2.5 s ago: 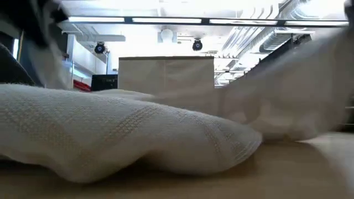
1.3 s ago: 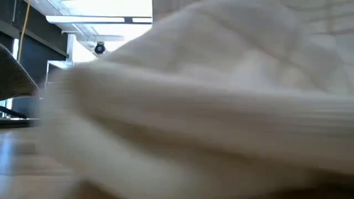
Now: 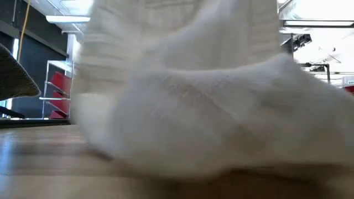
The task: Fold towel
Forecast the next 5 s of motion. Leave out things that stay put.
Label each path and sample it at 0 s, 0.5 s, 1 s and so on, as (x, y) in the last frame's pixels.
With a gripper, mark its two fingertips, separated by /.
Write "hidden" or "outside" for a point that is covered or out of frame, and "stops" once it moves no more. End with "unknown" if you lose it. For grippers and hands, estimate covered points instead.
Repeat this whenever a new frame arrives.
cream plaid towel: (202, 83) (257, 50) (224, 47) (221, 47) (207, 47) (222, 46) (244, 41) (232, 39) (213, 66) (194, 94) (227, 69)

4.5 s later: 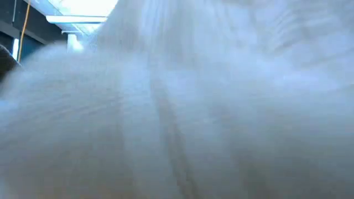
cream plaid towel: (194, 94) (227, 69) (235, 77) (235, 91) (233, 116) (232, 128) (222, 132) (193, 140) (203, 120) (214, 112) (217, 111)
left gripper: outside outside outside outside (152, 102)/(155, 99) (133, 108)/(141, 106) (105, 131)/(120, 125) (83, 112)/(110, 98) (138, 22)/(147, 19) (142, 0)/(146, 0) outside
right gripper: outside outside outside outside (326, 93)/(322, 90) (328, 110)/(323, 107) (349, 125)/(340, 121) (353, 116)/(353, 111) outside outside outside

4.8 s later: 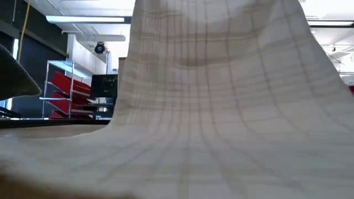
cream plaid towel: (216, 111) (218, 111) (218, 111) (212, 122) (207, 135) (202, 149) (202, 149) (202, 149) (202, 149) (205, 149) (206, 149)
left gripper: outside (142, 9)/(145, 8) (119, 3)/(123, 3) (86, 16)/(91, 15) (62, 36)/(86, 42) (41, 55)/(88, 70) (112, 57)/(126, 53) (155, 75)/(137, 69) (153, 75)/(136, 69) (150, 78)/(134, 69) (151, 99)/(147, 94)
right gripper: outside outside outside outside outside outside outside (353, 97)/(348, 91) (331, 109)/(322, 107) (353, 137)/(346, 133) (352, 135)/(345, 132)

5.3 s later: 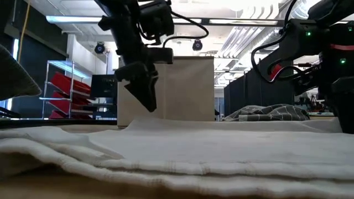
cream plaid towel: (207, 149) (206, 149) (207, 148) (227, 113) (232, 105) (230, 124) (225, 130) (221, 136) (221, 135) (213, 130) (213, 130)
left gripper: (152, 112)/(154, 108) (147, 130)/(150, 128) (132, 123)/(135, 121) (133, 89)/(136, 87) (111, 77)/(115, 75) (112, 98)/(116, 96) (102, 96)/(112, 97) (93, 95)/(107, 98) (83, 128)/(96, 125) (86, 126)/(96, 124) (84, 120)/(92, 117)
right gripper: (351, 134)/(345, 132) (352, 134)/(346, 131) (341, 117)/(336, 115) (309, 78)/(305, 76) (351, 56)/(346, 55) (353, 86)/(353, 84) (353, 91)/(353, 89) (353, 97)/(353, 94) (353, 128)/(353, 125) (331, 117)/(324, 115) (335, 117)/(330, 115)

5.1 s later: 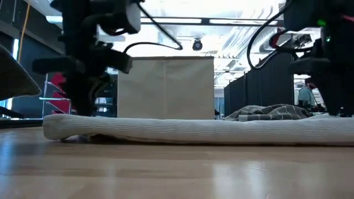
cream plaid towel: (213, 130) (216, 130) (233, 126) (242, 114) (213, 117) (200, 123) (200, 127) (201, 127) (199, 127) (192, 128) (183, 129)
left gripper: (83, 118)/(91, 116) (61, 132)/(74, 128) (80, 137)/(88, 133) (104, 135)/(110, 131) (117, 132)/(125, 128) (118, 132)/(126, 128) (143, 105)/(148, 101) (159, 95)/(163, 91) (147, 111)/(152, 108) (141, 110)/(147, 107) (140, 102)/(145, 100)
right gripper: (336, 117)/(331, 114) (337, 125)/(327, 120) (338, 104)/(332, 102) (272, 61)/(268, 59) (202, 56)/(198, 53) (188, 61)/(180, 47) (225, 75)/(216, 63) (256, 100)/(251, 96) (246, 112)/(240, 108) (236, 110)/(230, 106) (233, 99)/(227, 97)

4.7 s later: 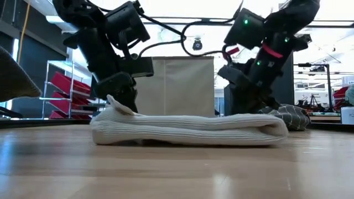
cream plaid towel: (189, 129) (180, 129) (180, 129) (187, 125) (184, 125) (181, 125) stops
plain dark gray towel: (10, 77) (10, 77) (10, 77) (10, 77) (10, 77) (10, 77) (10, 77) (10, 77) (8, 84) (80, 83) (170, 79)
left gripper: (131, 123)/(138, 120) (146, 89)/(149, 86) (162, 117)/(165, 114) (166, 122)/(170, 119) (126, 89)/(135, 88) (86, 57)/(99, 57) (46, 49)/(77, 46) (29, 83)/(57, 69) (18, 112)/(51, 90) outside outside
right gripper: (240, 121)/(232, 118) (228, 85)/(224, 82) (230, 65)/(226, 61) (235, 63)/(231, 59) (235, 62)/(231, 59) (235, 62)/(232, 58) (243, 66)/(239, 62) (248, 68)/(245, 65) (249, 69)/(246, 65) outside outside

